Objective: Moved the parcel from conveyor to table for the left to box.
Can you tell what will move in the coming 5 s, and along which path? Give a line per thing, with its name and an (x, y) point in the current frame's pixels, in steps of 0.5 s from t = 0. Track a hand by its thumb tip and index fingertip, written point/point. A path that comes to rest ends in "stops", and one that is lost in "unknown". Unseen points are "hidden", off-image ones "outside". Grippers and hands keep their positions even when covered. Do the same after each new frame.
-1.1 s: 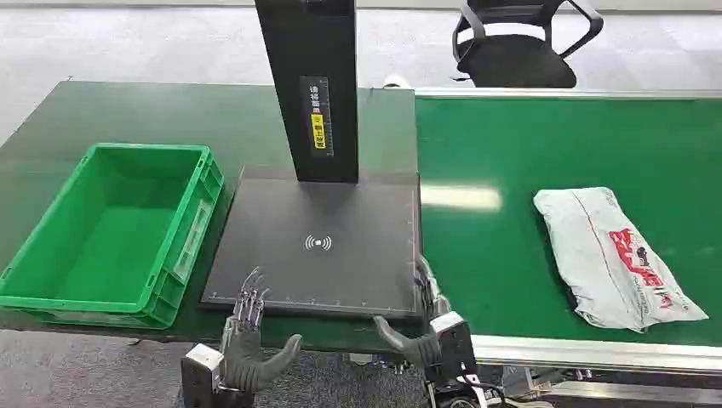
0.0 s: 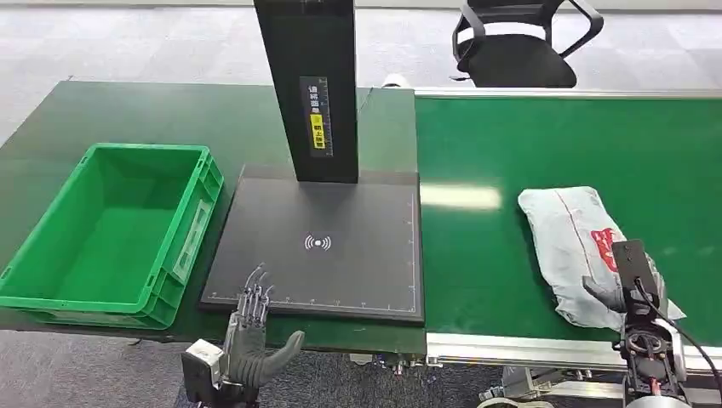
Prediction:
white plastic parcel with red print: (589, 259) (580, 259) (570, 255) (548, 254) (488, 220) (416, 158) (363, 183) (343, 222) (342, 230) (345, 236) (346, 238)
left robot hand: (300, 334)/(271, 287) (301, 327)/(275, 280) (301, 325)/(275, 277) (299, 327)/(272, 280) (297, 327)/(269, 282) (299, 323)/(270, 278) (299, 323)/(269, 280) (296, 328)/(266, 285) (292, 335)/(262, 291) (286, 336)/(255, 291) (301, 309)/(254, 245)
right robot hand: (585, 280)/(634, 251) (592, 294)/(624, 271) (580, 291)/(604, 271) (558, 270)/(580, 256) (501, 219)/(525, 206) (436, 145)/(460, 131) (375, 168)/(394, 152) (358, 216)/(369, 195) (375, 237)/(375, 210) (431, 275)/(418, 233) (445, 287)/(445, 235)

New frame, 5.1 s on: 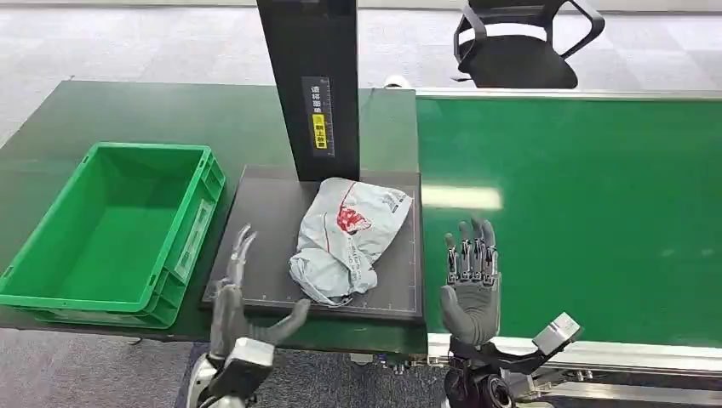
white plastic parcel with red print: (346, 238) (342, 236) (335, 234) (325, 232) (312, 228) (288, 214) (144, 165) (61, 160) (73, 185) (107, 203) (135, 214)
left robot hand: (306, 302)/(254, 233) (335, 272)/(331, 213) (347, 252)/(370, 202) (335, 244)/(355, 207) (321, 233)/(331, 207) (299, 210)/(278, 186) (143, 162)/(108, 145) (57, 156)/(23, 131) (76, 177)/(48, 143) (128, 217)/(101, 163) (184, 264)/(154, 182)
right robot hand: (446, 289)/(449, 234) (452, 289)/(451, 237) (457, 290)/(453, 239) (460, 294)/(455, 242) (463, 296)/(457, 245) (463, 293)/(458, 246) (467, 292)/(462, 246) (469, 296)/(462, 247) (470, 301)/(462, 249) (458, 302)/(459, 252) (436, 303)/(452, 256)

